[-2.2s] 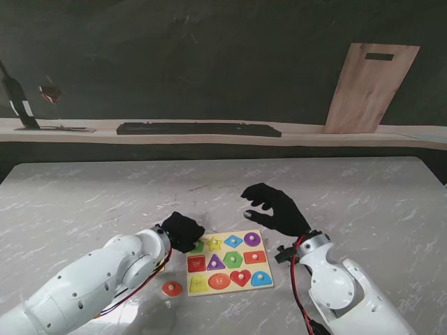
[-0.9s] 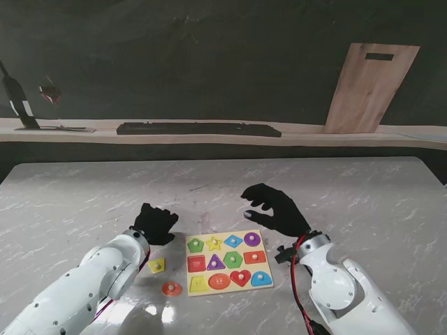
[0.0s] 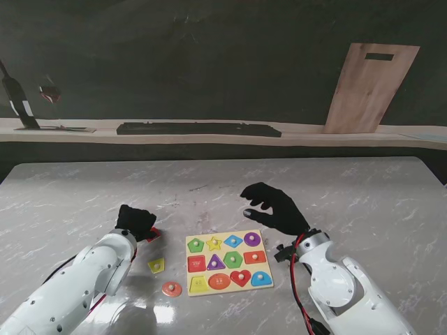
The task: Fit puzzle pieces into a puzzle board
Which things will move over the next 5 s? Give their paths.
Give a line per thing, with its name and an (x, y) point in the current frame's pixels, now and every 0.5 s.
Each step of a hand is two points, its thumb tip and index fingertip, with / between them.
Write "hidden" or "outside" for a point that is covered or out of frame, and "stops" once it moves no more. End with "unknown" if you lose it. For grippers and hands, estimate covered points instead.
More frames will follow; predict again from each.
red square puzzle piece: (151, 234) (151, 233) (151, 234) (154, 236) (164, 239) (179, 248) (191, 260) (195, 263) stops
left hand: (154, 234)/(154, 221) (154, 233)/(154, 223) (152, 233)/(153, 227) (156, 235)/(157, 228) (167, 240)/(168, 231) (182, 248)/(184, 240) (193, 260)/(196, 252) (197, 264)/(200, 255) (199, 265)/(202, 255) (199, 264)/(201, 247) (191, 263)/(192, 241)

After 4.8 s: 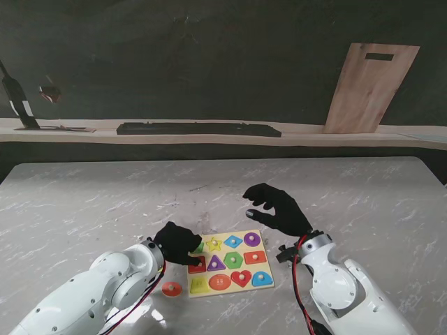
yellow trapezoid puzzle piece: (157, 266) (157, 266) (157, 266) (157, 266) (157, 266) (156, 262) (155, 258) (154, 256) (153, 255) stops
left hand: (200, 262)/(200, 241) (177, 263)/(181, 242) (162, 265)/(170, 244) (157, 269)/(170, 250) (154, 272)/(171, 254) (157, 264)/(169, 248) (163, 256)/(167, 242) (169, 250)/(164, 241) (168, 247)/(159, 241) (161, 248)/(155, 243) (155, 251)/(154, 244)

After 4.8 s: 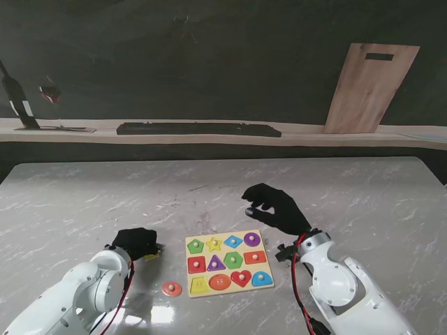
yellow trapezoid puzzle piece: (151, 253) (151, 252) (152, 252) (153, 251) (152, 254) (172, 256) (184, 267) (195, 280) (200, 284) stops
left hand: (157, 250)/(154, 244) (151, 254)/(154, 245) (152, 254)/(155, 244) (154, 253)/(157, 244) (152, 256)/(156, 246) (173, 257)/(176, 248) (184, 268)/(187, 259) (194, 282)/(198, 271) (199, 286)/(202, 276) stops

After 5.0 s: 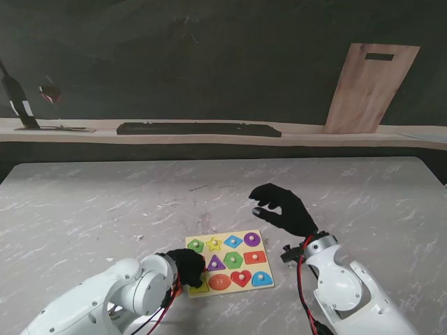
orange oval puzzle piece: (172, 288) (172, 288) (172, 288) (172, 288) (172, 288) (172, 288) (174, 289) (175, 289) (175, 289) (177, 290) (180, 283)
left hand: (200, 285)/(202, 274) (200, 286)/(196, 270) (193, 282)/(188, 262) (175, 289)/(181, 264) (171, 290)/(181, 266) (170, 294)/(180, 272) (172, 294)/(181, 275) (174, 294)/(179, 278) (175, 293)/(180, 280) (175, 292)/(182, 281) (179, 284)/(185, 274)

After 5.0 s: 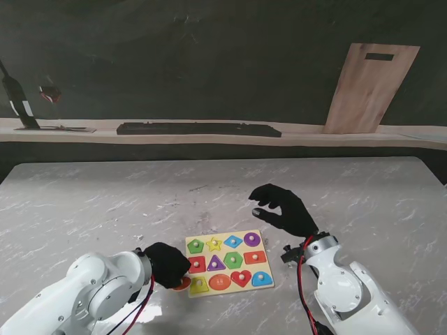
orange oval puzzle piece: (180, 283) (208, 277) (215, 279) (218, 280) stops
left hand: (179, 284)/(185, 274) (205, 276)/(212, 268) (212, 278)/(219, 270) (215, 279)/(222, 271) (218, 281)/(223, 271) (219, 281)/(224, 271) (219, 282)/(226, 268) (220, 280)/(226, 261) (226, 263)/(224, 237) (219, 232)/(212, 205) (210, 224)/(206, 193)

